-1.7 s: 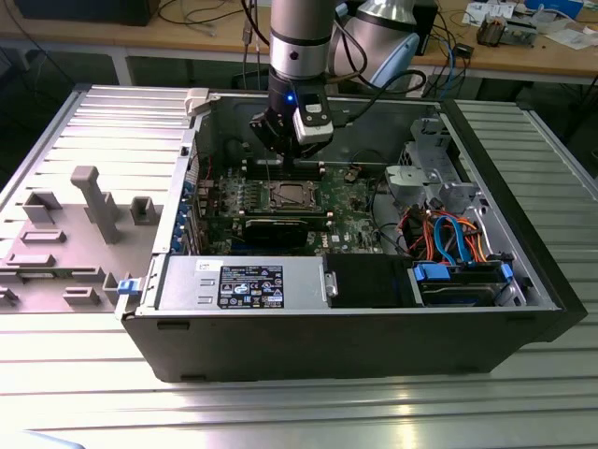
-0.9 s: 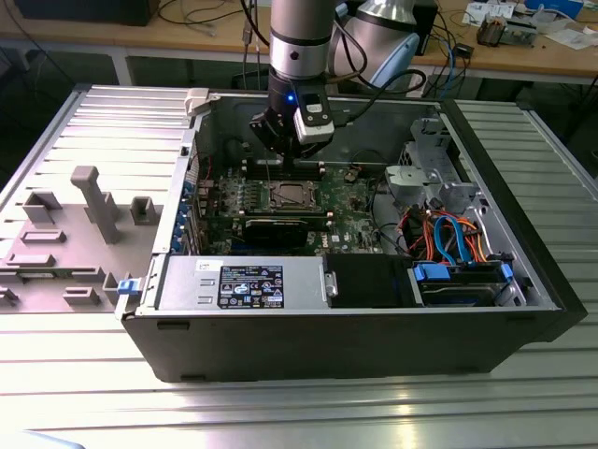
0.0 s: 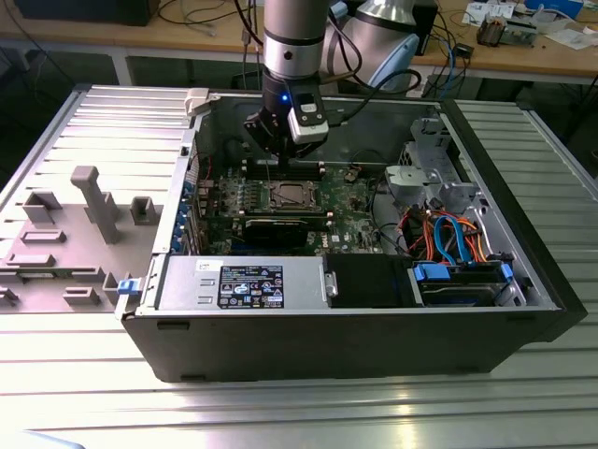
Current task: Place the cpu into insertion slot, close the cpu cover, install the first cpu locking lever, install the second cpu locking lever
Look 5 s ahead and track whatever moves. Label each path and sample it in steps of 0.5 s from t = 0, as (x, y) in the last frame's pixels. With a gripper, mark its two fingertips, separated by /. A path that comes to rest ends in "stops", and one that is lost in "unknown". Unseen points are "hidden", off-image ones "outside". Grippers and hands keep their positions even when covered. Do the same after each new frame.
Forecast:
gripper: (283, 172)/(283, 172) (283, 172)/(282, 172) (283, 172)/(282, 172) (283, 172)/(282, 172) (283, 172)/(282, 172) (283, 172)/(282, 172) (279, 172)/(278, 172) (275, 172)/(274, 172) (274, 172)/(274, 172) (262, 172)/(262, 172) (261, 172)/(261, 172)

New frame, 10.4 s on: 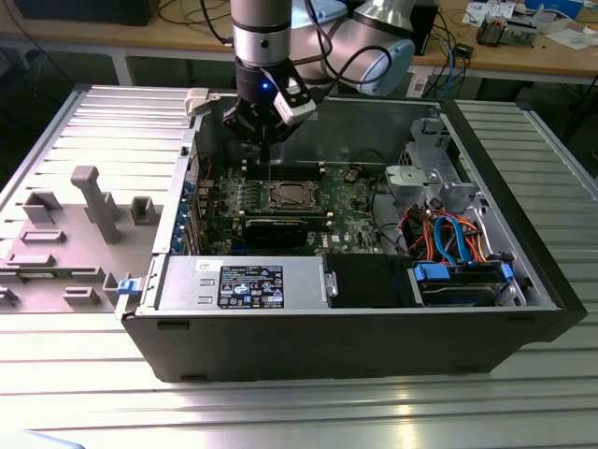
thin metal CPU locking lever: (270, 172) (271, 172) (275, 172) (286, 172) stops
gripper: (265, 160)/(265, 160) (266, 160)/(266, 160) (268, 161)/(268, 161) (270, 161)/(270, 161) (271, 161)/(270, 161) (271, 161)/(270, 161) (271, 161)/(271, 161) (272, 160)/(271, 160) (274, 162)/(273, 162) (278, 164)/(278, 164) (279, 164)/(278, 164)

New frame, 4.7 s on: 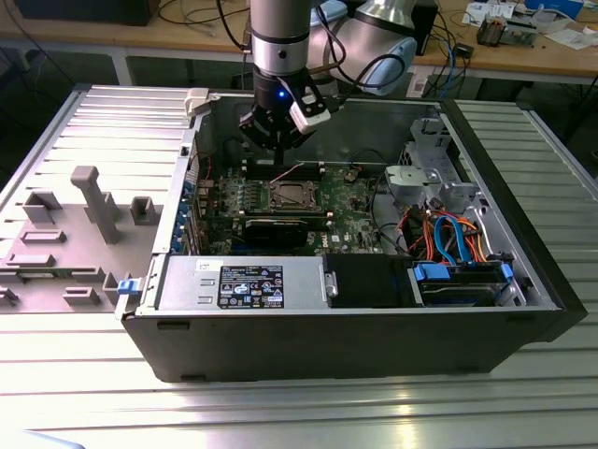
gripper: (279, 164)/(278, 164) (279, 164)/(278, 164) (279, 164)/(279, 164) (281, 165)/(280, 165) (283, 167)/(283, 167) (285, 168)/(284, 168) (287, 168)/(286, 168) (288, 168)/(288, 168) (290, 169)/(290, 169) (292, 169)/(292, 169) (295, 170)/(295, 170)

